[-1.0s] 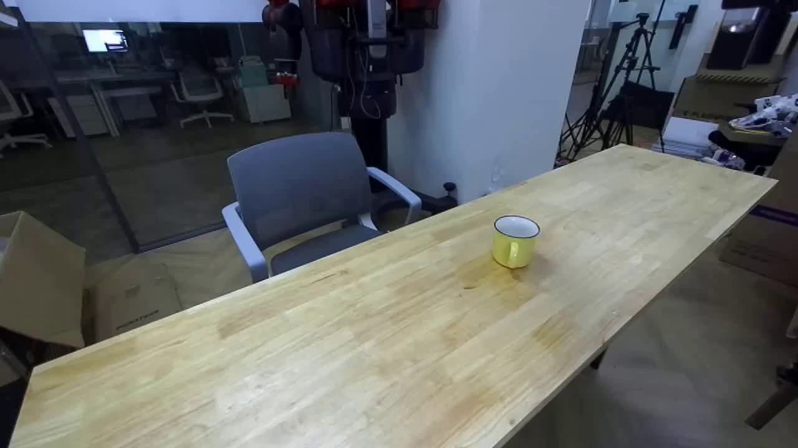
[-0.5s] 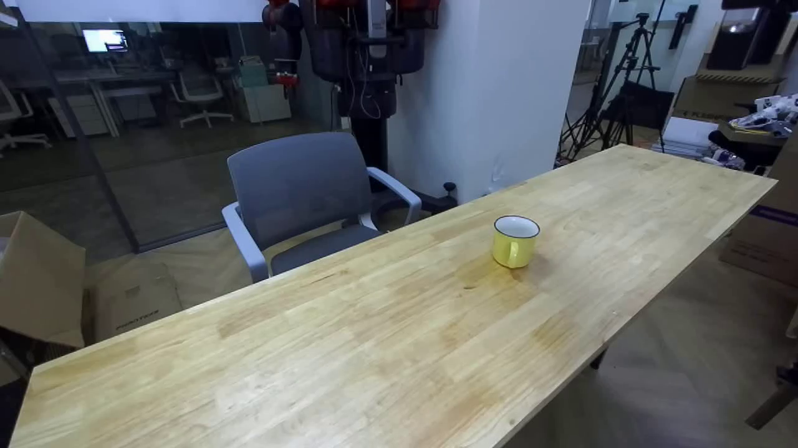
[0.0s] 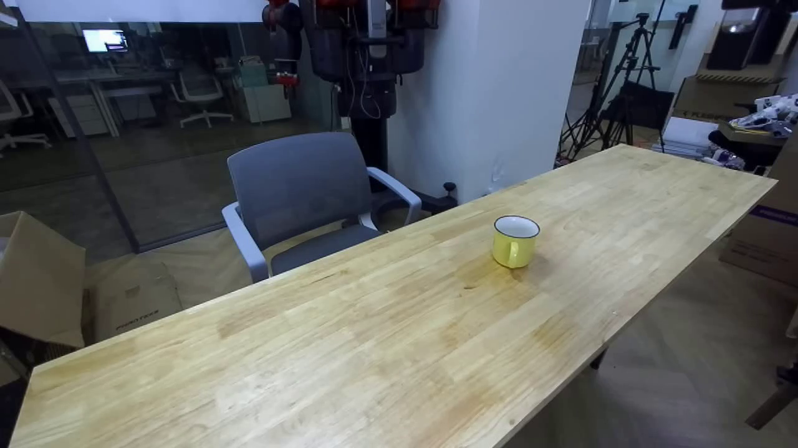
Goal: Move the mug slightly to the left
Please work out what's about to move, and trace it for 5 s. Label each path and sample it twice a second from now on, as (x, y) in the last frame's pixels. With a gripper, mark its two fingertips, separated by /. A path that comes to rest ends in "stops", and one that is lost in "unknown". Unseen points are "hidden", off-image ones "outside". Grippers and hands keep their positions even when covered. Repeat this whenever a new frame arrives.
gripper: (752, 60)/(724, 65) (686, 42)/(653, 53) (641, 62)/(606, 82) (615, 68)/(582, 82) (567, 104)/(546, 116) (557, 125)/(536, 140) (535, 154)/(516, 168) (515, 178)/(498, 193) (513, 186)/(497, 201) (518, 213)/(502, 231) (522, 230)/(507, 248)

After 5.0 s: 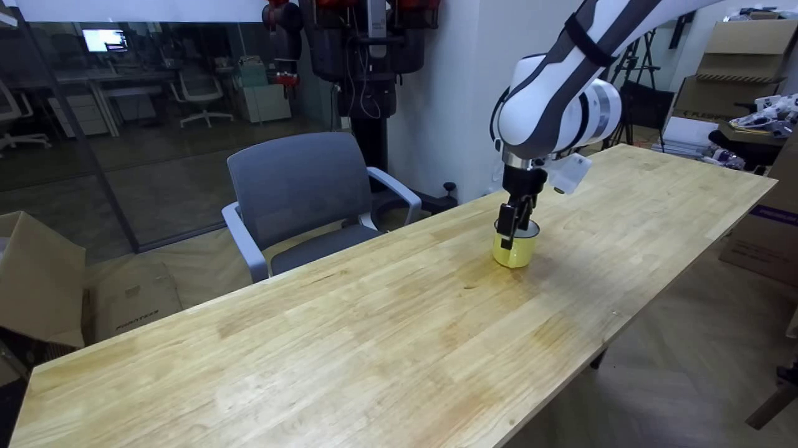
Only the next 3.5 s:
yellow mug: (515, 241) (515, 241) (508, 241) (499, 241) (490, 241) (480, 243) (469, 245) (463, 246)
gripper: (522, 230)/(507, 248) (514, 236)/(507, 245) (510, 236)/(509, 238) (510, 235)/(509, 237) (484, 233)/(482, 235) (456, 234)/(453, 236) (453, 234)/(445, 239) (458, 236)/(436, 248)

